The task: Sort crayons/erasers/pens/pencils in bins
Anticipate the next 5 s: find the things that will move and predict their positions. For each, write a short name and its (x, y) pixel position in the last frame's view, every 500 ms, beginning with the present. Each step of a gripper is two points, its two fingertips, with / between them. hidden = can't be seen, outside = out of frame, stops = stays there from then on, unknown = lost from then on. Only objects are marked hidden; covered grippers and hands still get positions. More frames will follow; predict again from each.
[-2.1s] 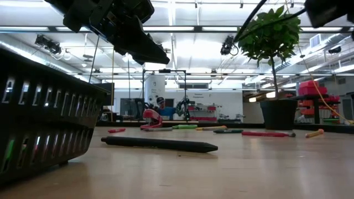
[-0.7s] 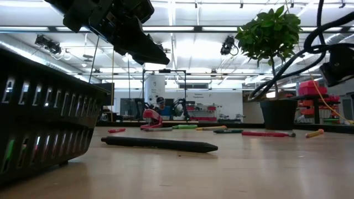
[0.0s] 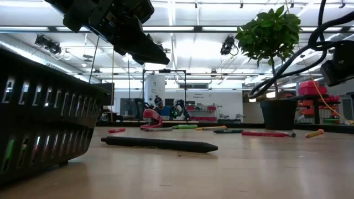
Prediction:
red pen: hidden hidden (278, 67) (320, 32) hidden hidden hidden hidden hidden hidden hidden
robot's left gripper: (168, 61)/(165, 56) (168, 61)/(165, 56) (170, 59)/(166, 55) (170, 37)/(166, 33) (169, 41)/(165, 37) stops
robot's right gripper: outside outside (278, 78)/(278, 79) (304, 33)/(305, 36) outside outside outside outside outside outside outside

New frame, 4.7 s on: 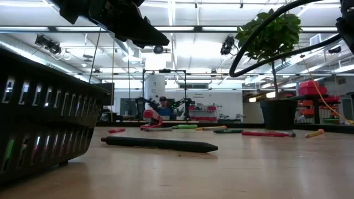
red pen: (265, 134) (265, 134) (265, 134) (265, 134) (265, 134) (264, 134) (264, 134) (263, 132) (274, 73) hidden hidden
robot's left gripper: (168, 42)/(165, 39) (168, 42)/(165, 39) (166, 45)/(163, 43) (167, 45)/(163, 43) (172, 50)/(171, 49) (174, 62)/(173, 61) (181, 49)/(181, 48) (179, 53)/(180, 52) (180, 49)/(181, 49) (181, 49)/(181, 48) (180, 52)/(180, 52)
robot's right gripper: outside outside (349, 69)/outside (278, 102)/(281, 104) (273, 129)/(272, 129) (268, 135)/(268, 134) (272, 142)/(272, 142) (266, 133)/(266, 133) (279, 72)/(280, 74) outside outside

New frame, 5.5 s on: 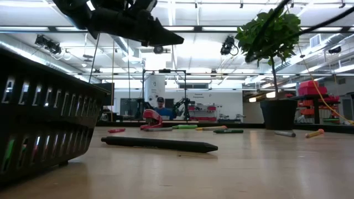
robot's left gripper: (183, 41)/(184, 40) (185, 42)/(185, 41) (185, 61)/(185, 61) (179, 80)/(179, 80) (178, 91)/(179, 91) (177, 93)/(177, 93) (177, 94)/(177, 93) (176, 95)/(176, 95) (173, 99)/(173, 99) (170, 104)/(170, 104) (171, 104)/(171, 103)
robot's right gripper: outside outside (267, 85)/(276, 86) (248, 94)/(252, 94) (229, 110)/(228, 110) (232, 130)/(229, 129) (231, 130)/(231, 130) (232, 127)/(232, 127) (230, 125)/(230, 126) (241, 138)/(242, 137) (240, 137)/(241, 137)

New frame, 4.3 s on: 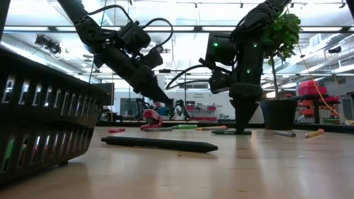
dark green pen: (231, 132) (231, 132) (232, 133) (223, 121) (207, 101) (192, 81) (242, 66) hidden hidden hidden hidden
robot's left gripper: (171, 103)/(171, 102) (171, 104)/(170, 103) (170, 104)/(170, 104) (170, 105)/(170, 104) (165, 110)/(164, 110) (152, 98)/(151, 98) (154, 78)/(153, 78) (167, 57)/(167, 57) (169, 54)/(169, 54) (164, 64)/(164, 64) (155, 76)/(155, 77)
robot's right gripper: (239, 135)/(240, 134) (240, 136)/(240, 136) (240, 137)/(241, 137) (226, 127)/(227, 127) (215, 114)/(216, 115) (200, 82)/(201, 84) (320, 44)/(323, 51) outside outside (306, 78)/(323, 83) (282, 107)/(293, 106)

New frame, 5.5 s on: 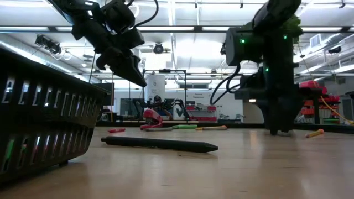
gray pen: (282, 133) (273, 133) (268, 112) (278, 56) hidden hidden hidden hidden hidden hidden hidden
robot's left gripper: (146, 85)/(145, 86) (143, 88)/(142, 88) (142, 89)/(141, 89) (143, 88)/(142, 88) (144, 88)/(143, 88) (141, 89)/(141, 89) (140, 90)/(140, 90) (140, 90)/(140, 90) (145, 87)/(145, 86) (155, 78)/(155, 79) (157, 104)/(157, 104)
robot's right gripper: (274, 135)/(285, 134) (276, 138)/(279, 138) (262, 119)/(264, 119) (312, 45)/(315, 47) outside outside outside outside (228, 67)/(236, 69) (231, 110)/(236, 108) (229, 74)/(233, 73)

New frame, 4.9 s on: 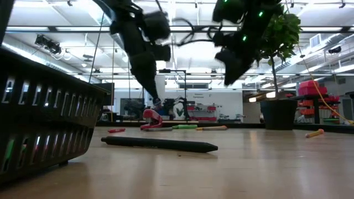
gray pen: (158, 129) (158, 129) (159, 129) (161, 129) (161, 129) (164, 129) (167, 129) (170, 129) (178, 130) (186, 131) (188, 131)
robot's left gripper: (156, 98)/(156, 98) (158, 125)/(159, 125) (163, 124)/(164, 124) (164, 133)/(165, 133) (166, 125)/(168, 125) (161, 128)/(165, 128) (159, 130)/(163, 131) (161, 130)/(164, 131) (168, 129)/(168, 130) (180, 129)/(180, 129) (182, 129)/(183, 129)
robot's right gripper: (226, 85)/(230, 84) (239, 57)/(243, 55) (248, 71)/(251, 68) (247, 68)/(250, 65) (247, 67)/(251, 64) stops

